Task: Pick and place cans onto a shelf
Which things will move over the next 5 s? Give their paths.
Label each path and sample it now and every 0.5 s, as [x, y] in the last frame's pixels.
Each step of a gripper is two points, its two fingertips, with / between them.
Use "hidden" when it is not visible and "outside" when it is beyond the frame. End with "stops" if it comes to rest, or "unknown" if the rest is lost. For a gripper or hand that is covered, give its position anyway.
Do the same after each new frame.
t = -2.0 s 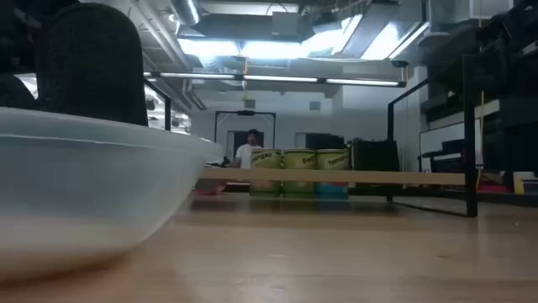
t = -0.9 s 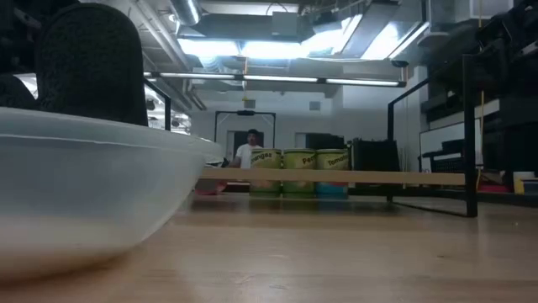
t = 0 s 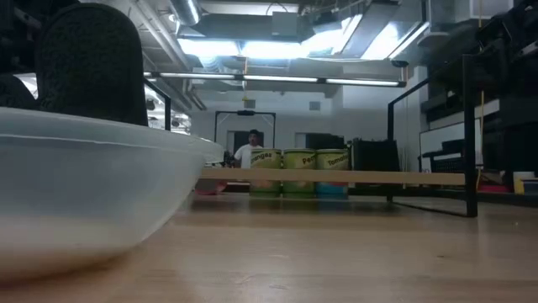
robot's left gripper: [127, 44]/[127, 44] [136, 38]/[135, 37] [137, 18]/[131, 3] [137, 14]/outside [169, 10]/outside [211, 27]/[217, 16] [233, 79]/[239, 69] [232, 128]/[239, 119] [209, 150]/[216, 145] [213, 164]/[220, 160] [214, 166]/[219, 162]

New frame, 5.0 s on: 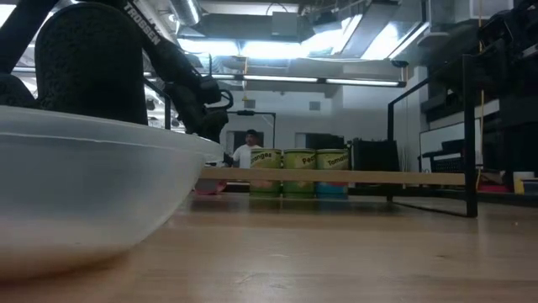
pink and orange mixed fruit can: [209, 178] [203, 178] [194, 177] [187, 176] hidden hidden hidden hidden hidden hidden hidden
robot's left gripper: [214, 166]/[219, 162] [214, 180]/[220, 175] [207, 183]/[211, 180] [209, 182]/[209, 182] [208, 182]/[210, 181] [209, 165]/[214, 163] [176, 168]/[181, 168] [161, 177]/[165, 176] [153, 175]/[156, 175] [144, 173]/[148, 172] [138, 171]/[142, 170]

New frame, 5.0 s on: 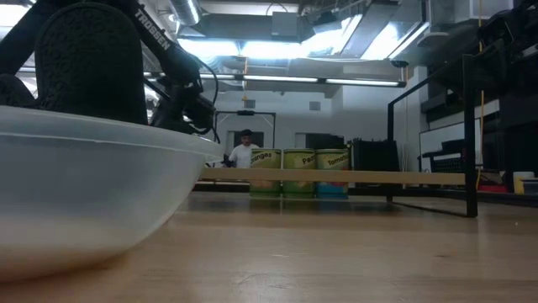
pink and orange mixed fruit can: hidden hidden hidden hidden hidden [226, 115] [236, 100] [227, 98] [197, 127] [185, 135] [182, 136]
robot's left gripper: [138, 171]/[142, 170] [125, 176]/[128, 175] [121, 174]/[121, 174] [131, 170]/[132, 170] [190, 140]/[190, 140] [234, 109]/[234, 109] [262, 85]/[262, 85] [251, 72]/[251, 72] [212, 111]/[212, 111] [205, 118]/[208, 118] [202, 118]/[211, 121]

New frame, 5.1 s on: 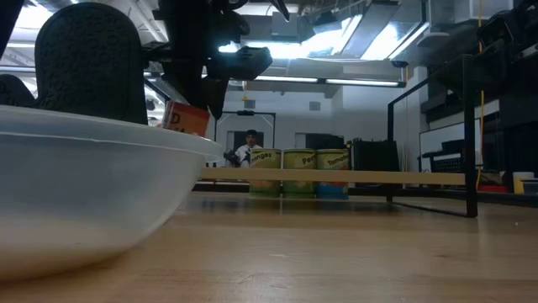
pink and orange mixed fruit can: [182, 136] [186, 137] [192, 137] [195, 137] [195, 137] [191, 136] [184, 134] [177, 132] [176, 130] [179, 131] [181, 132]
robot's left gripper: [201, 118]/[212, 121] [201, 115]/[212, 117] [221, 89]/[229, 92] [224, 93]/[221, 93] [219, 100]/[215, 99] [209, 110]/[202, 109] [205, 126]/[199, 125] [181, 121]/[181, 120] [170, 116]/[171, 116] [164, 114]/[165, 114] [164, 114]/[165, 114]

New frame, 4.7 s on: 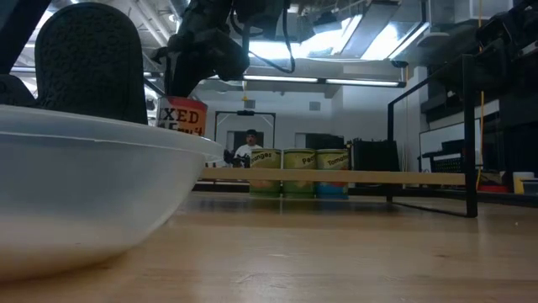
robot's left gripper: [164, 114]/[165, 114] [165, 114]/[165, 114] [163, 114]/[168, 115] [166, 106]/[171, 106] [165, 53]/[169, 50] outside outside outside outside outside outside

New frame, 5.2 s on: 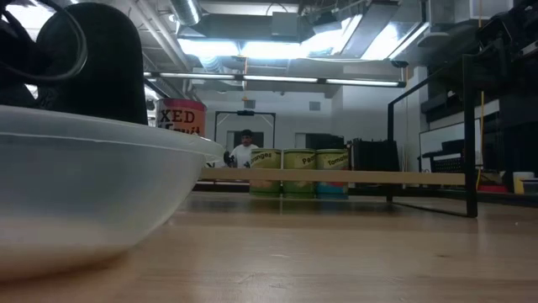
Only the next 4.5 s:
robot's left gripper: outside outside outside outside outside outside outside outside [269, 25]/[272, 25] [288, 79]/[291, 78]

